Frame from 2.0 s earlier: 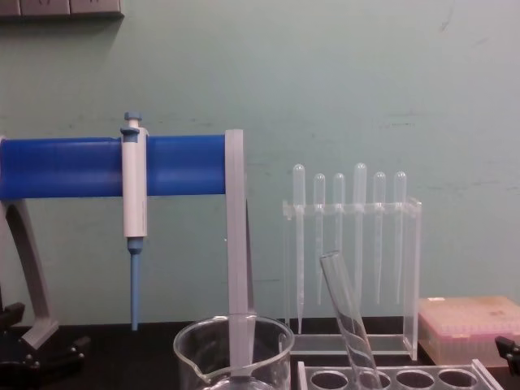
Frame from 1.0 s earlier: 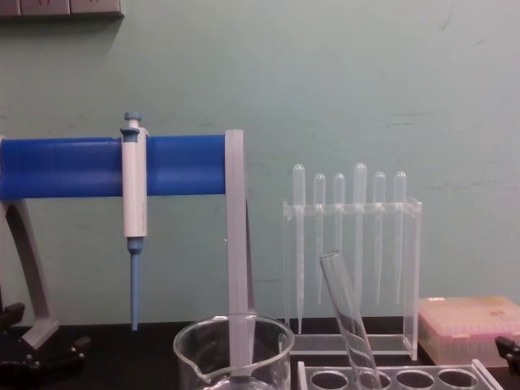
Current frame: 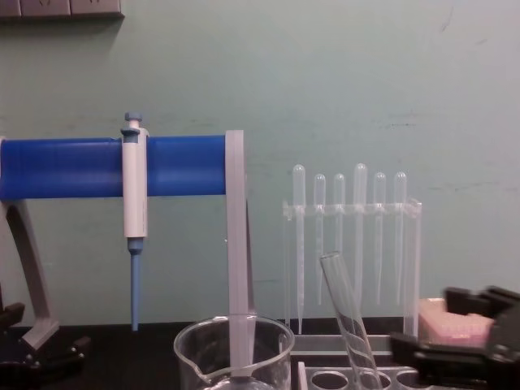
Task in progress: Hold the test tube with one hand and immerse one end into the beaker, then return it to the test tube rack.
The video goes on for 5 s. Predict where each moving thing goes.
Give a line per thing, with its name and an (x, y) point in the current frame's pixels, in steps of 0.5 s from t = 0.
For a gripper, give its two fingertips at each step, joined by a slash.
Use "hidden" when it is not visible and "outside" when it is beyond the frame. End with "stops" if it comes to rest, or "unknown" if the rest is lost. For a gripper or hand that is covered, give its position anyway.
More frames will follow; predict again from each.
glass test tube: (359, 356) (359, 356) (365, 332) (370, 309) (375, 285) (378, 265) (381, 246) (383, 234) stops
robot's right gripper: (399, 350)/(450, 301) (332, 344)/(373, 305) (319, 350)/(349, 316) (331, 321)/(343, 308) (347, 236)/(358, 229) (357, 187)/(369, 182) stops

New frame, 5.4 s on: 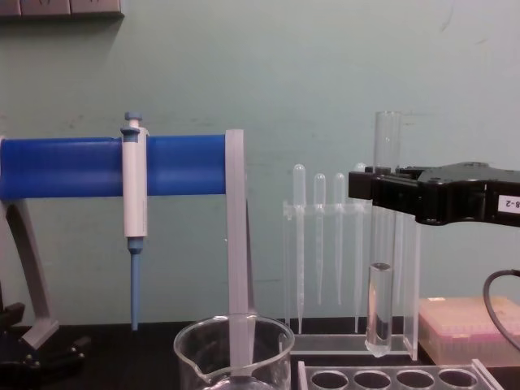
glass test tube: (383, 234) (377, 228) (350, 201) (265, 210) (237, 286) (233, 323) (232, 337) stops
robot's right gripper: (357, 187)/(369, 182) (358, 187)/(369, 182) (339, 163)/(351, 158) (229, 153)/(242, 149) (208, 254)/(221, 246) (205, 302)/(218, 294) (204, 297)/(217, 288) stops

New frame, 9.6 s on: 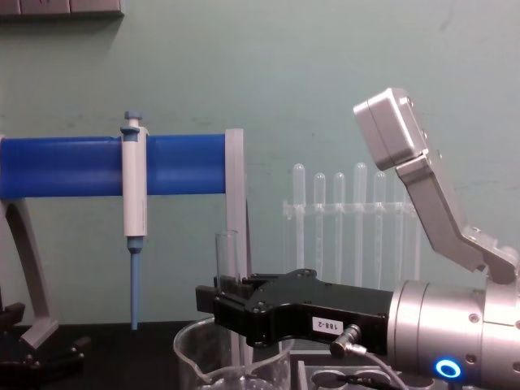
glass test tube: (232, 337) (232, 337) (232, 337) (232, 337) (232, 337) (232, 337) (232, 337) (232, 337) (232, 337) (232, 275) (273, 262)
robot's right gripper: (205, 298)/(218, 289) (205, 298)/(218, 289) (205, 298)/(218, 289) (205, 298)/(218, 289) (205, 298)/(218, 289) (205, 298)/(218, 289) (205, 298)/(218, 289) (205, 298)/(218, 289) (205, 298)/(218, 289) (202, 246)/(216, 238) (230, 105)/(244, 100)

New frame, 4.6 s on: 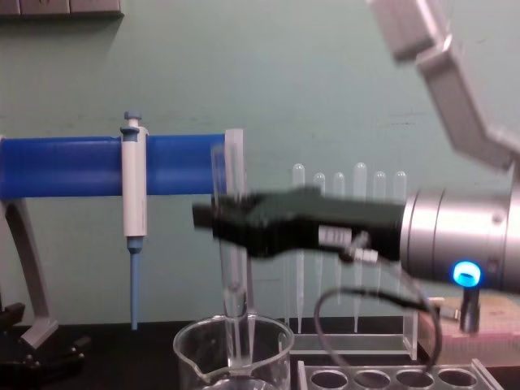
glass test tube: (232, 259) (283, 262) (335, 265) (369, 275) (373, 303) (371, 338) (363, 353) (359, 356) stops
robot's right gripper: (202, 216)/(216, 208) (254, 101)/(269, 96) (329, 185)/(343, 179) (341, 230)/(355, 223) (347, 259)/(361, 252) (342, 299)/(354, 290) (328, 322)/(344, 309) (355, 355)/(396, 323) (503, 350)/outside outside outside

